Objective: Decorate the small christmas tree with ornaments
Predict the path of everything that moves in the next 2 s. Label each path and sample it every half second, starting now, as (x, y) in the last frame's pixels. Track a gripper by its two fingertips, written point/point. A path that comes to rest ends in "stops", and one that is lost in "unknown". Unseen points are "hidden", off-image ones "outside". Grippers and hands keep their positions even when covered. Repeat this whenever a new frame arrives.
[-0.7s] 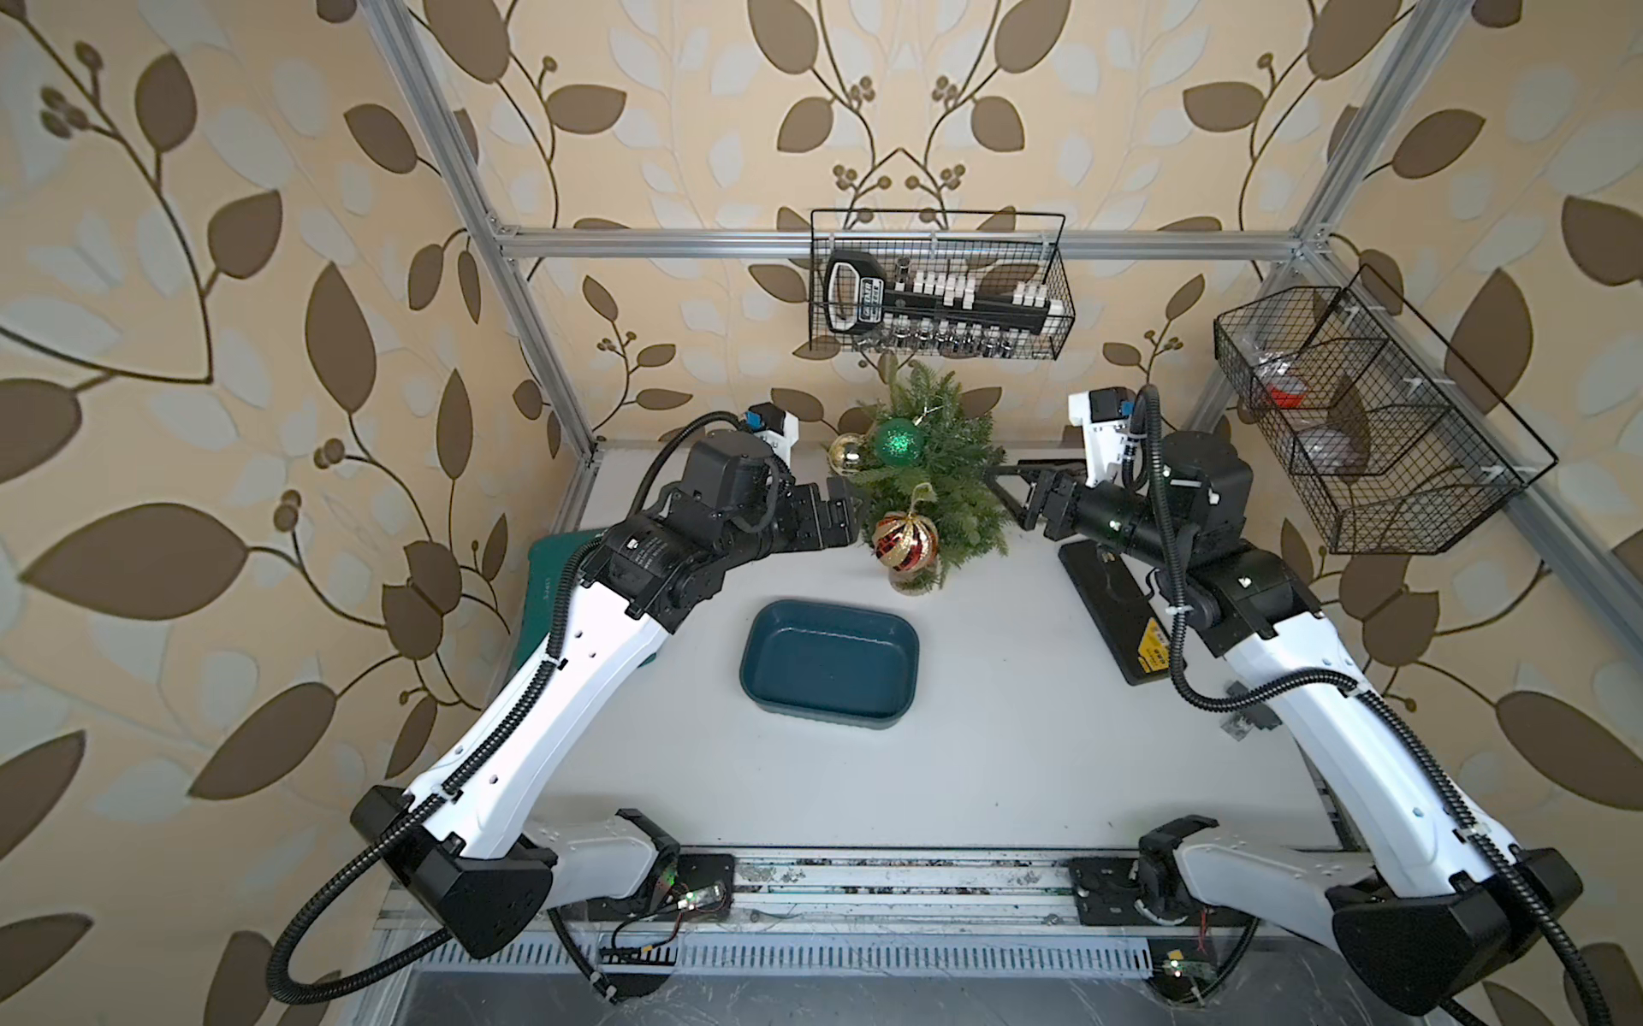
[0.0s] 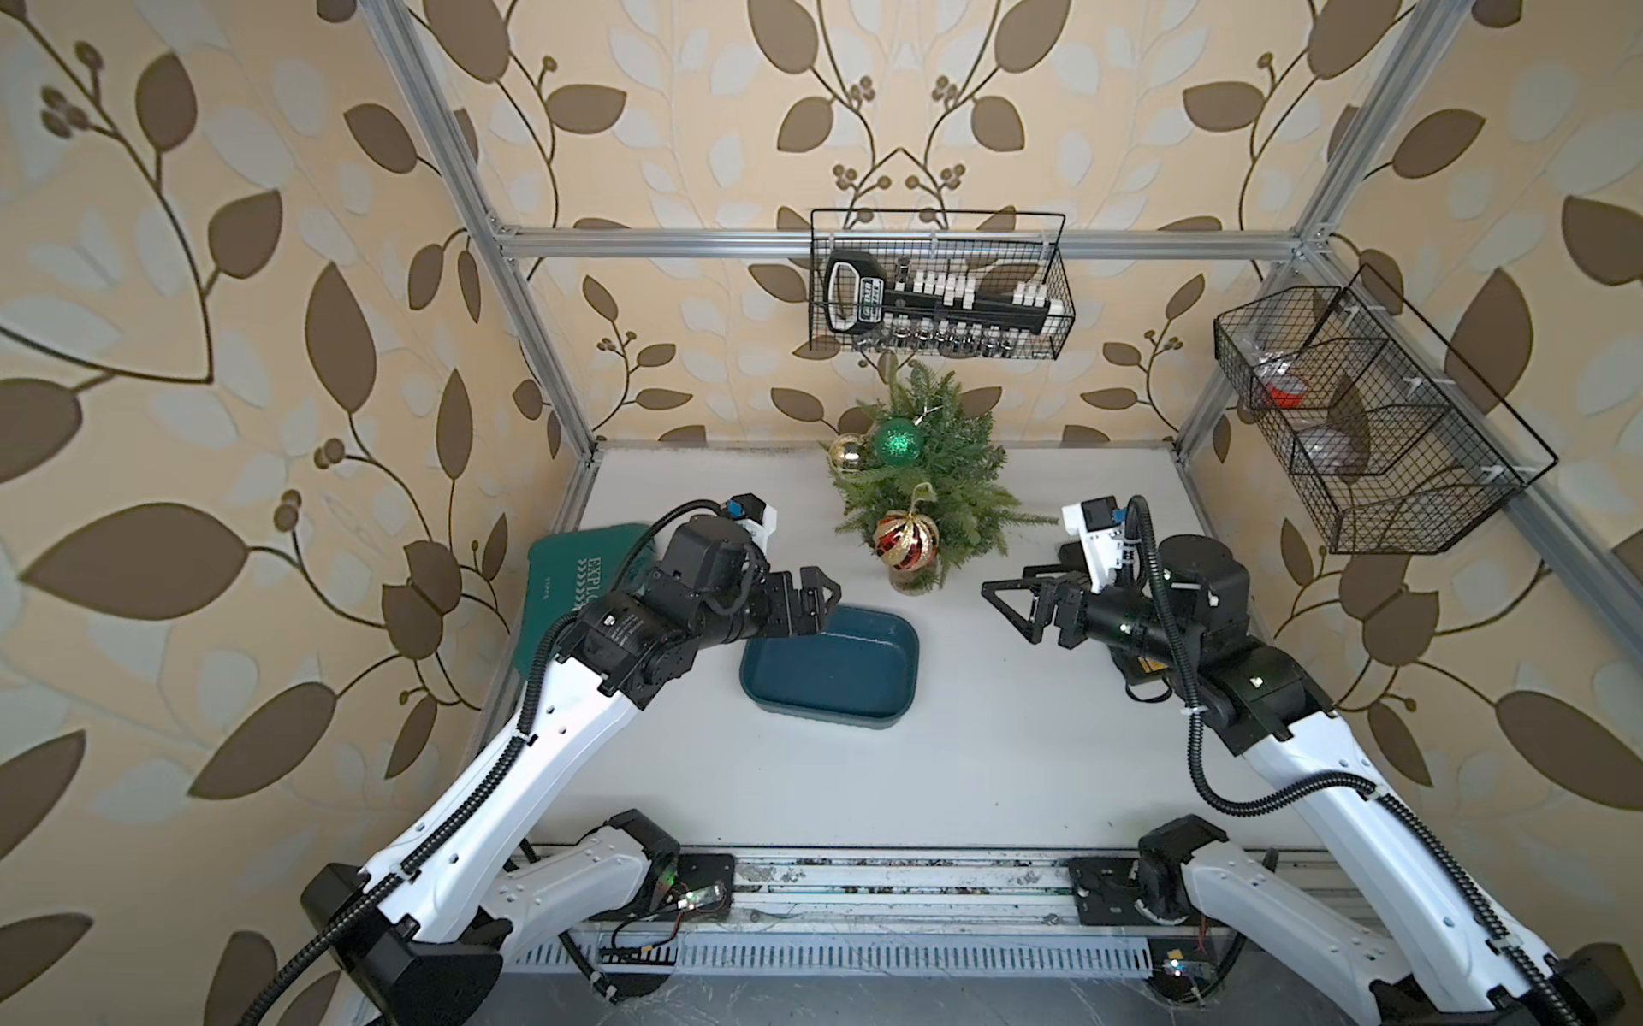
robot's left gripper: (772, 596)/(837, 592) (712, 646)/(781, 633) (638, 598)/(708, 588) (657, 611)/(721, 607) (654, 605)/(716, 598)
robot's right gripper: (985, 588)/(1023, 574) (1012, 622)/(1065, 619) (1091, 580)/(1162, 598) (1107, 586)/(1174, 607) (1079, 588)/(1144, 598)

